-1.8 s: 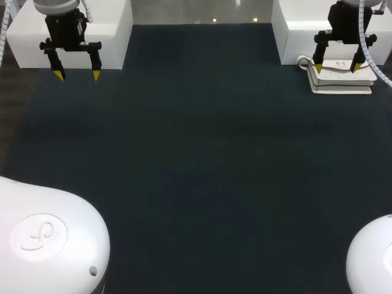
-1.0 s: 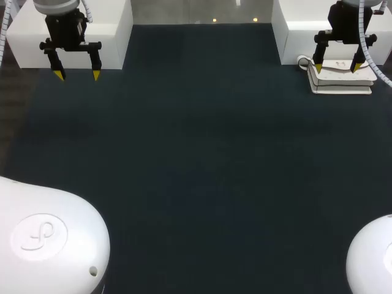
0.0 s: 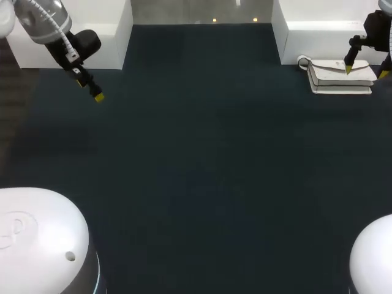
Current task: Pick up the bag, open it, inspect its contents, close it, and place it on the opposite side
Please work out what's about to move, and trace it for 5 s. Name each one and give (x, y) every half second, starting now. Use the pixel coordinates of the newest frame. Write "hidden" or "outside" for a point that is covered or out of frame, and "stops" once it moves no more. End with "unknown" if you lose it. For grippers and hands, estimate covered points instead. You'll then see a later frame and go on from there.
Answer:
robot's left gripper: (91, 88) (97, 97) (107, 98) (112, 97) (122, 99) (128, 98) stops
robot's right gripper: (365, 73) (369, 76) (373, 78) (377, 77) (380, 78) (381, 78) (379, 75) (375, 72) (372, 72) (371, 73) (368, 73)

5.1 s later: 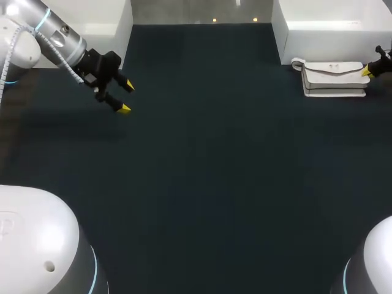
white handbag: (334, 79) (321, 85) (308, 92) (294, 99) (278, 107) (257, 111) (238, 115) (225, 118) (220, 119) stops
robot's right gripper: (366, 75) (353, 83) (340, 84) (328, 92) (312, 102) (289, 108) (270, 115) (259, 117) (251, 118) (257, 119) (256, 118)

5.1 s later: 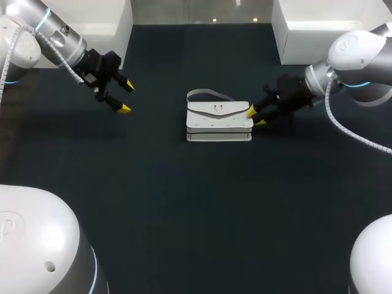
white handbag: (219, 119) (219, 119) (211, 121) (199, 122) (196, 122) stops
robot's left gripper: (128, 97) (128, 97) (128, 97) (128, 97) (128, 97) (128, 97) (128, 97) (128, 97) (128, 97) (131, 90) (140, 84)
robot's right gripper: (255, 118) (251, 118) (243, 119) (231, 119) (227, 120) (236, 116) (234, 110) (226, 106) (221, 105) (217, 107) (214, 120)

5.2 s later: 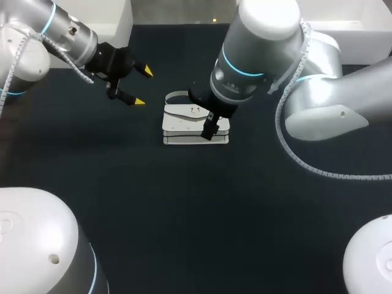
robot's left gripper: (144, 87) (157, 92) (166, 95) (172, 96) (178, 95) (180, 96) (181, 96) (182, 99) (182, 106) (181, 112) (181, 113)
robot's right gripper: (213, 120) (209, 122) (213, 131) (214, 133) (216, 129) stops

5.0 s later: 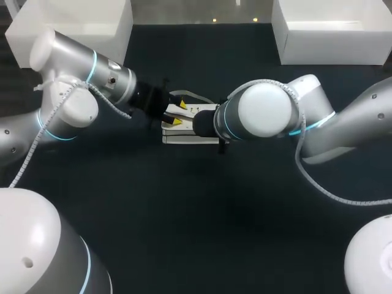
robot's left gripper: (181, 113) (183, 114) (182, 113) (185, 110) (184, 109) (184, 102) (181, 94) (181, 93) (183, 97) stops

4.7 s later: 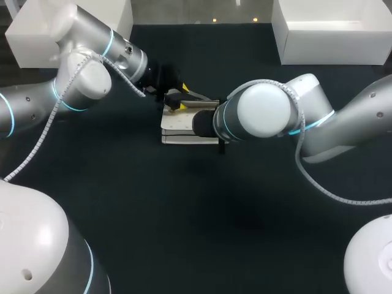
white handbag: (194, 120) (194, 119) (194, 118) (194, 116) (194, 115) (195, 113) (195, 114) (196, 113) stops
robot's left gripper: (184, 98) (185, 97) (185, 97) (186, 96) (187, 88) (186, 82) (187, 83) (188, 82) (188, 77) stops
robot's right gripper: (215, 127) (215, 127) (215, 127) (216, 126) (216, 119) (219, 107) (218, 100) (218, 96) (216, 99) (212, 97) (211, 101)

